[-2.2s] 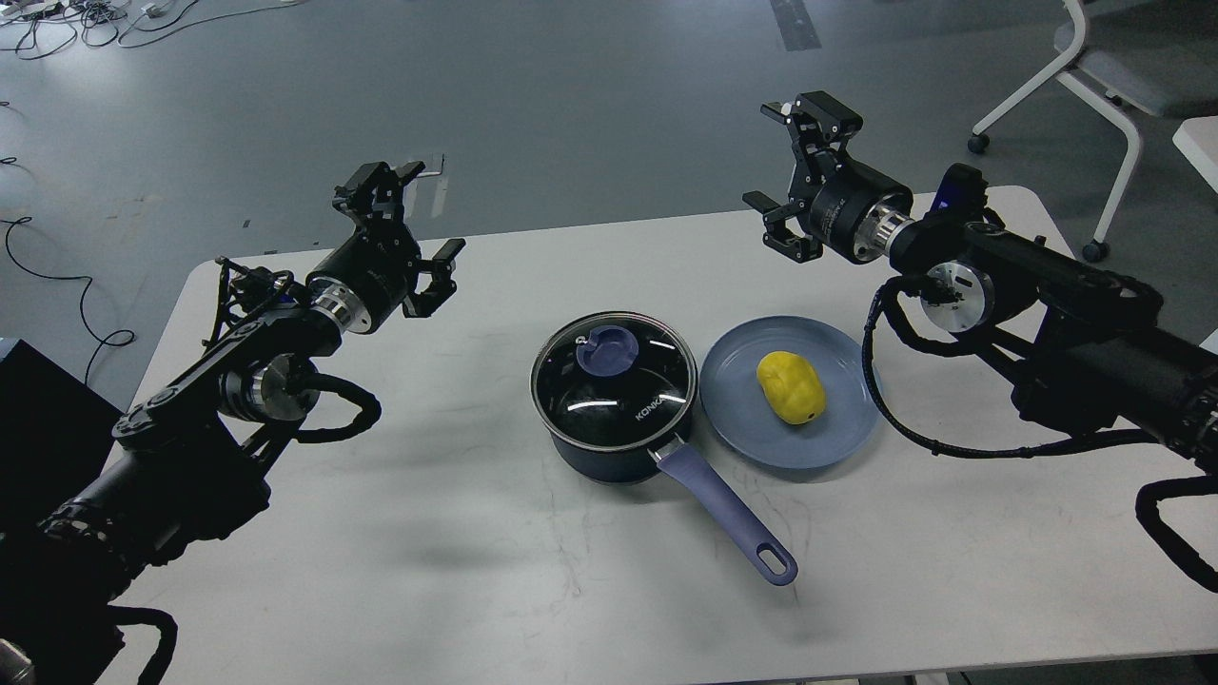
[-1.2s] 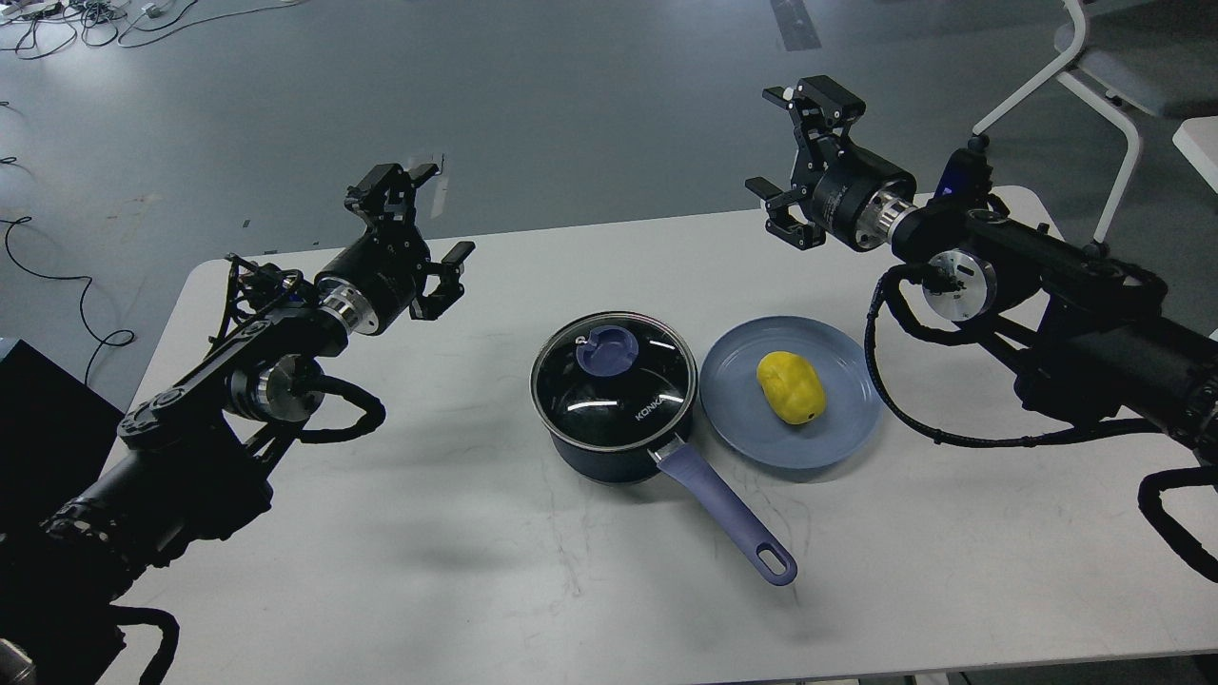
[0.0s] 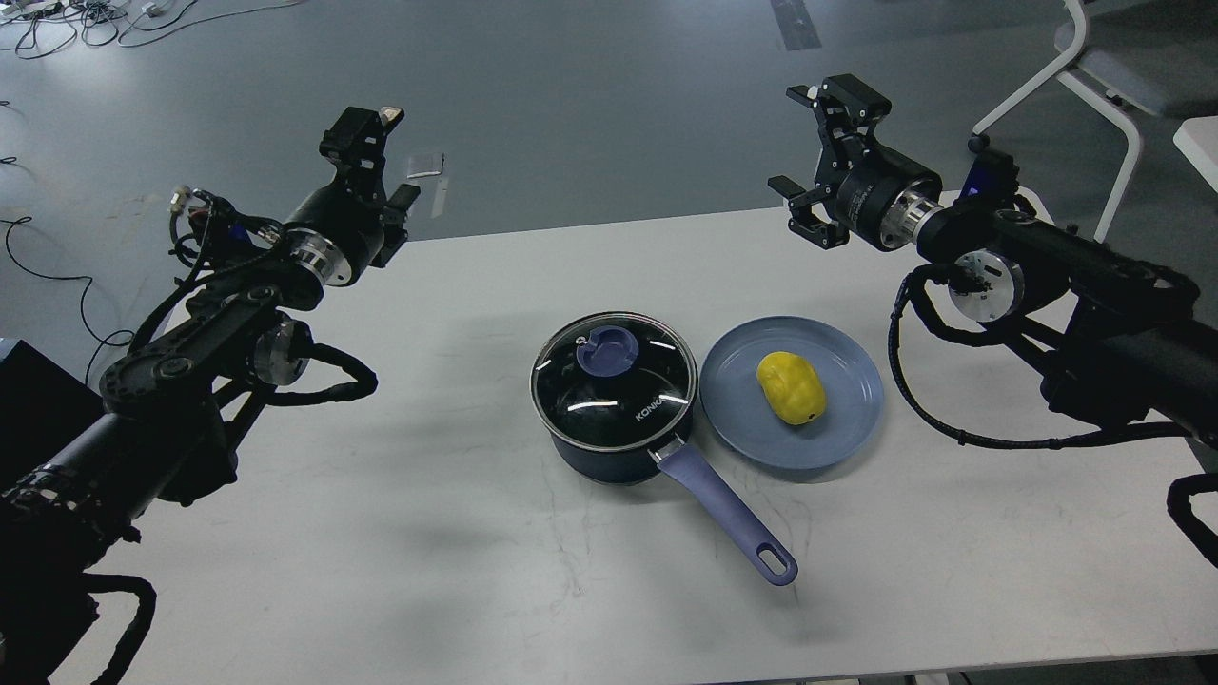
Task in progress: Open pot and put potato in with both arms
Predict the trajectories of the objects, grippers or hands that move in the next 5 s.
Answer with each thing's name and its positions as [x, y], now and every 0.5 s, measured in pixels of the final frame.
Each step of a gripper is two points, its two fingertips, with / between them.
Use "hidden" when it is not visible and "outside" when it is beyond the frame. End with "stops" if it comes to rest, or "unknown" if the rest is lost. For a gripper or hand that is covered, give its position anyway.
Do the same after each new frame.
glass lid with blue knob: [615, 381] [615, 381] [615, 381] [615, 381] [615, 381] [615, 381] [615, 381] [615, 381] [629, 361] [620, 321] [493, 353]
robot's left gripper: [390, 90]/[403, 161] [574, 200]/[515, 176] [655, 319]/[604, 249] [671, 336]/[621, 272] [670, 382]/[625, 315] [649, 369]/[601, 308] [646, 369]/[607, 319] [641, 366]/[608, 325] [645, 365]/[629, 342] [623, 271]/[605, 246] [449, 315]/[430, 296]
robot's right gripper: [802, 86]/[780, 170] [858, 75]/[831, 159] [874, 96]/[844, 177] [878, 100]/[849, 180] [878, 103]/[849, 183] [877, 105]/[848, 185] [884, 113]/[857, 192] [886, 114]/[858, 193] [893, 117]/[866, 196] [894, 113]/[867, 192] [893, 106]/[865, 186]

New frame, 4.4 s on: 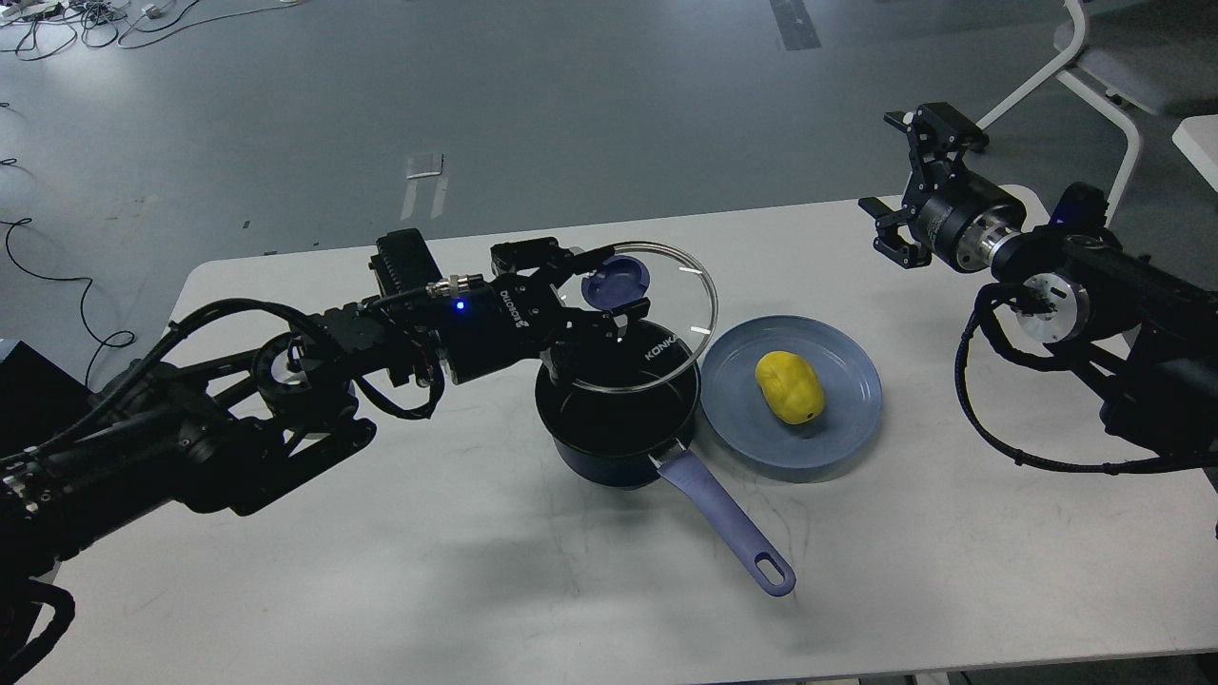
glass lid with blue knob: [634, 318] [507, 350] [413, 388] [412, 399] [410, 409] stops
yellow potato: [792, 386] [792, 386] [792, 386] [792, 386] [792, 386] [792, 386] [792, 386] [790, 385] [772, 373] [665, 292] [638, 405]
robot's left gripper: [641, 282]/[624, 257] [460, 313]/[441, 294] [432, 365]/[410, 350] [432, 395]/[389, 371] [415, 357]/[356, 338] [350, 42]/[362, 116] [381, 69]/[413, 149] [378, 107]/[408, 183] [375, 111]/[406, 186] [383, 108]/[414, 183] [385, 106]/[416, 181]
robot's right gripper: [894, 114]/[867, 192] [893, 107]/[866, 187] [894, 107]/[867, 186] [891, 108]/[864, 187] [894, 112]/[867, 191] [798, 143]/[815, 205] [775, 319]/[826, 316] [762, 383]/[810, 372] [774, 373]/[780, 371] [652, 288]/[660, 283] [599, 359]/[647, 325]

